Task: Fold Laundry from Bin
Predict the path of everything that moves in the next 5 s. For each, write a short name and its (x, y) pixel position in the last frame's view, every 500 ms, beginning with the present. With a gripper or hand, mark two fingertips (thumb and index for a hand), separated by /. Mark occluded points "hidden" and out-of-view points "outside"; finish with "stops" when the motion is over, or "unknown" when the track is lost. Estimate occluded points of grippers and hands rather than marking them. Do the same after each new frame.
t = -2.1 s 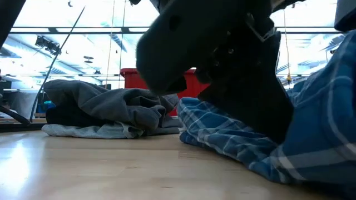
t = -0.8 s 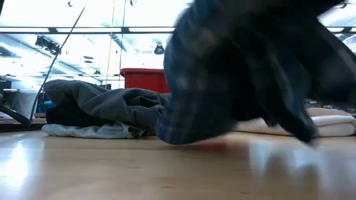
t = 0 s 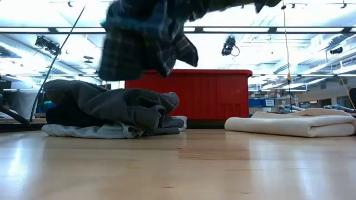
blue plaid garment: (149, 33) (147, 44) (141, 60) (136, 76) (135, 77) (136, 78) (138, 80) (140, 83) (145, 84) (159, 85) (172, 85)
dark gray garment: (113, 104) (113, 104) (113, 104) (113, 105) (113, 105) (113, 105) (114, 106) (115, 107) (120, 107) (144, 106) (168, 106)
black garment: (92, 117) (92, 117) (92, 117) (92, 117) (92, 117) (92, 117) (92, 117) (93, 117) (98, 118) (125, 118) (152, 118)
light gray garment: (108, 129) (108, 129) (108, 129) (108, 129) (108, 129) (108, 129) (108, 129) (108, 129) (114, 130) (139, 130) (165, 130)
robot's left gripper: outside (150, 26)/(147, 28) (129, 49)/(127, 50) (127, 77)/(125, 80) (128, 68)/(125, 69) (127, 59)/(127, 61) (119, 52)/(118, 52) (77, 62)/(79, 65) (64, 108)/(64, 112) (110, 111)/(108, 111) (100, 117)/(97, 120)
robot's right gripper: outside/(154, 1) (149, 21)/(149, 22) (130, 44)/(129, 45) (154, 88)/(153, 90) (191, 53)/(188, 60) (165, 37)/(163, 42) (179, 72)/(178, 74) (184, 48)/(179, 53) (189, 53)/(183, 58) (227, 79)/(224, 82) (238, 101)/(236, 99)

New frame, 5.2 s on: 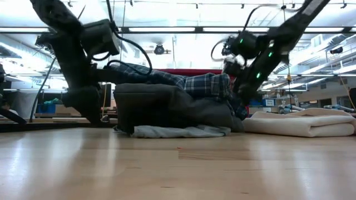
blue plaid garment: (178, 85) (170, 83) (171, 74) (181, 40) (185, 28) (186, 14) (186, 0) (188, 4) (178, 31) (177, 54) hidden
dark gray garment: (178, 106) (175, 104) (178, 94) (185, 58) (188, 46) (186, 27) (185, 8) (186, 13) (181, 38) (184, 59) hidden
black garment: (162, 118) (161, 118) (161, 108) (167, 75) (171, 66) (173, 47) (175, 28) (178, 29) (176, 51) (178, 67) hidden
light gray garment: (175, 131) (177, 131) (178, 127) (184, 103) (188, 93) (189, 73) (191, 53) (194, 49) (187, 72) hidden hidden
hand on the left: outside outside outside outside outside outside outside outside outside (85, 13)/(120, 4) (66, 27)/(86, 41)
hand on the right: outside outside outside outside outside outside outside outside outside (287, 14)/(253, 12) (350, 25)/(332, 36)
robot's left gripper: (98, 121)/(97, 125) (123, 136)/(123, 139) (146, 122)/(146, 125) (163, 90)/(165, 92) (170, 81)/(172, 82) (175, 64)/(177, 64) (176, 43)/(178, 43) (180, 39)/(183, 38) (173, 59)/(176, 60) (168, 75)/(171, 76) (161, 92)/(163, 95)
robot's right gripper: (225, 113)/(224, 110) (198, 133)/(196, 131) (184, 121)/(183, 121) (188, 83)/(187, 83) (190, 68)/(189, 69) (186, 48)/(186, 50) (186, 25)/(186, 27) (184, 22)/(185, 23) (181, 47)/(182, 48) (188, 70)/(190, 70) (210, 94)/(212, 93)

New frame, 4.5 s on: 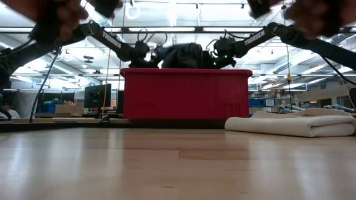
hand on the left: (85, 13)/(120, 4) (66, 27)/(86, 41) outside outside outside outside outside outside outside outside outside
hand on the right: (287, 14)/(253, 12) (350, 25)/(332, 36) outside outside outside outside outside outside outside outside outside
robot's left gripper: (168, 75)/(171, 76) (161, 92)/(163, 95) (159, 74)/(161, 76) (166, 49)/(166, 50) (175, 43)/(175, 43) (204, 18)/(204, 18) (219, 29)/(219, 29) (147, 14)/(146, 13) (109, 51)/(109, 51) (98, 65)/(97, 65) (97, 70)/(96, 70)
robot's right gripper: (188, 70)/(190, 70) (210, 94)/(212, 93) (214, 76)/(216, 75) (226, 26)/(227, 27) outside outside/(275, 0) (293, 4)/(290, 7) outside/(295, 3) stops

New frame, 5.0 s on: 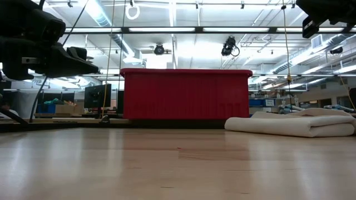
robot's right gripper: outside/(295, 2) (285, 44)/(282, 46) (284, 54)/(282, 57) (296, 76)/(293, 80) (287, 66)/(284, 70) (308, 64)/(303, 68) (305, 64)/(301, 68) (271, 23)/(268, 26) (277, 5)/(275, 8) stops

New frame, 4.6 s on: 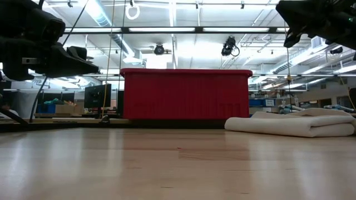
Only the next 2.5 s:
robot's left gripper: (97, 70)/(96, 70) (101, 59)/(101, 59) (103, 53)/(103, 53) stops

